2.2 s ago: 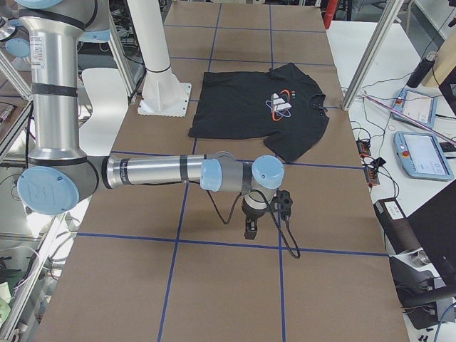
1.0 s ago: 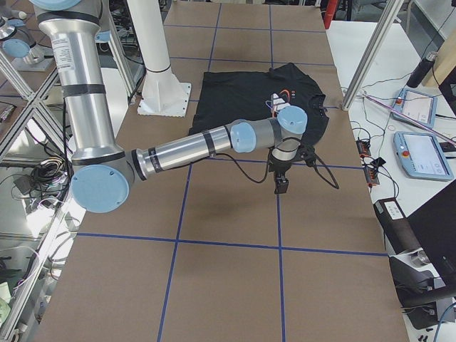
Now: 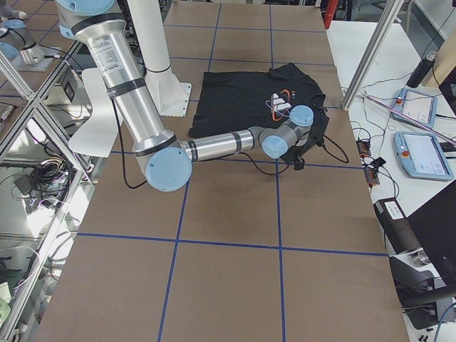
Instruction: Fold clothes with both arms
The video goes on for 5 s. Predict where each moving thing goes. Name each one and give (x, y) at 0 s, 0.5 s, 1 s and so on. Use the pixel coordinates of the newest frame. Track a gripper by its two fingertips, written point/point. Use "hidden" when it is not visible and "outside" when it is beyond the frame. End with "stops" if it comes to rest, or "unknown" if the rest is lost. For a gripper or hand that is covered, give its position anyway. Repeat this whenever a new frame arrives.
robot's left gripper: outside/(277, 1) outside/(277, 1) outside/(277, 1) outside/(277, 1) outside/(277, 1) outside/(277, 1) outside/(276, 1) outside/(277, 1) outside/(277, 1) outside/(280, 3) (283, 23)/(281, 26)
robot's right gripper: (288, 152)/(295, 167) (289, 149)/(296, 163) (288, 152)/(294, 163) (289, 154)/(293, 162) (291, 156)/(291, 156) (293, 134)/(294, 134) (293, 114)/(293, 114) (301, 108)/(301, 108) (302, 107)/(302, 107) (294, 99)/(297, 108) (284, 100)/(286, 115)

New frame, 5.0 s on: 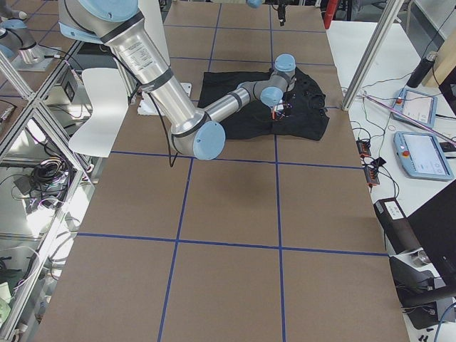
robot's left gripper: (283, 22)/(281, 26) (288, 43)/(287, 47) (290, 53)/(289, 58) (292, 56)/(291, 61) (291, 59)/(291, 64) (290, 61)/(290, 66) (290, 62)/(289, 66) (290, 64)/(290, 64) (291, 64)/(291, 64) (297, 73)/(297, 73) (298, 87)/(298, 87)
robot's right gripper: (284, 100)/(286, 115) (275, 99)/(277, 115) stops

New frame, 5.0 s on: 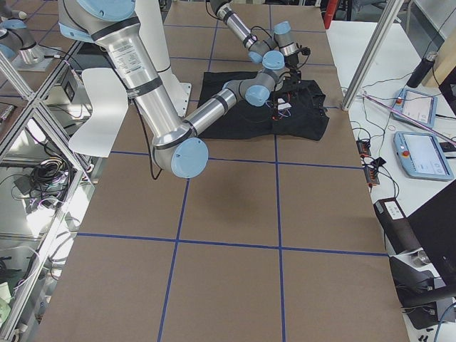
robot's left gripper: (298, 87)/(299, 87) (297, 89)/(299, 89) (283, 77)/(287, 77) (260, 60)/(264, 60) (233, 57)/(236, 59) (213, 67)/(216, 69) (208, 71)/(210, 73) (206, 71)/(208, 75) (205, 72)/(207, 75) stops
robot's right gripper: (272, 100)/(274, 115) (273, 101)/(274, 116) (268, 96)/(267, 112) (251, 102)/(247, 118) (234, 105)/(230, 120) (231, 104)/(227, 120) stops

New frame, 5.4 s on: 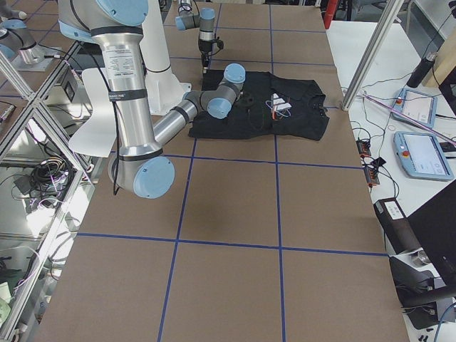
robot's right gripper: (229, 107)/(225, 122) (220, 113)/(216, 128) (208, 116)/(205, 131) (200, 120)/(197, 134) (196, 123)/(194, 135) (195, 125)/(193, 136) (194, 126)/(192, 138) (193, 127)/(191, 137) (191, 132)/(191, 133) (191, 130)/(191, 130) (193, 123)/(193, 123)

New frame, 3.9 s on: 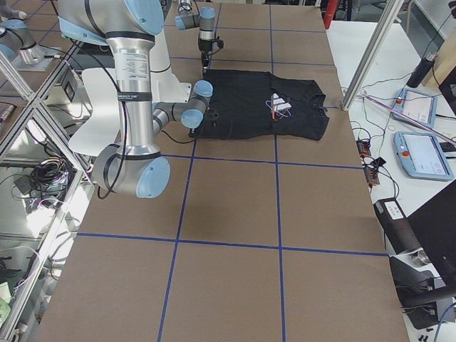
black printed T-shirt: (259, 105) (257, 104) (255, 103) (254, 102) (251, 102) (249, 102) (252, 102) (261, 101) (269, 100) (273, 99) (276, 100)
robot's left gripper: (204, 73)/(204, 73) (204, 73)/(204, 73) (204, 69)/(204, 69) (203, 59)/(203, 59) (201, 59)/(201, 59) (194, 58)/(194, 58) (206, 55)/(206, 55) (232, 52)/(232, 52) (256, 47)/(256, 47) (270, 54)/(270, 54) (284, 50)/(284, 50)
robot's right gripper: (192, 129)/(191, 135) (191, 131)/(191, 132) (193, 124)/(193, 124) (189, 123)/(189, 123) (181, 123)/(181, 124) (182, 119)/(182, 120) (214, 112)/(214, 112) (245, 110)/(245, 111) (272, 117)/(272, 118) (285, 118)/(285, 118) (289, 118)/(289, 118)

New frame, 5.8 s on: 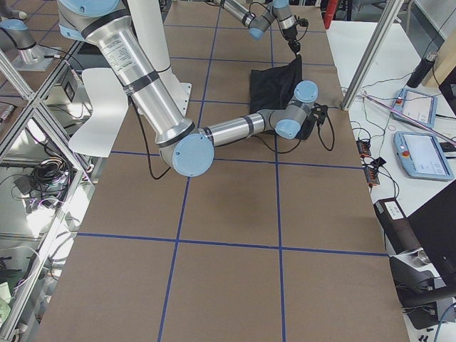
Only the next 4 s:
black printed T-shirt: (280, 102) (280, 103) (281, 103) (281, 104) (284, 104) (287, 103) stops
robot's left gripper: (297, 58)/(297, 58) (297, 62)/(297, 62) (300, 66)/(300, 66) (297, 72)/(297, 72) (300, 68)/(300, 68) (305, 59)/(305, 59) (306, 58)/(306, 58) (305, 62)/(305, 62) (301, 67)/(301, 67)
robot's right gripper: (296, 124)/(296, 125) (299, 127)/(299, 128) (302, 124)/(302, 125) (300, 123)/(300, 124) (304, 125)/(303, 126) (310, 144)/(310, 145) (312, 145)/(312, 146) (311, 131)/(311, 131) (308, 126)/(307, 126)

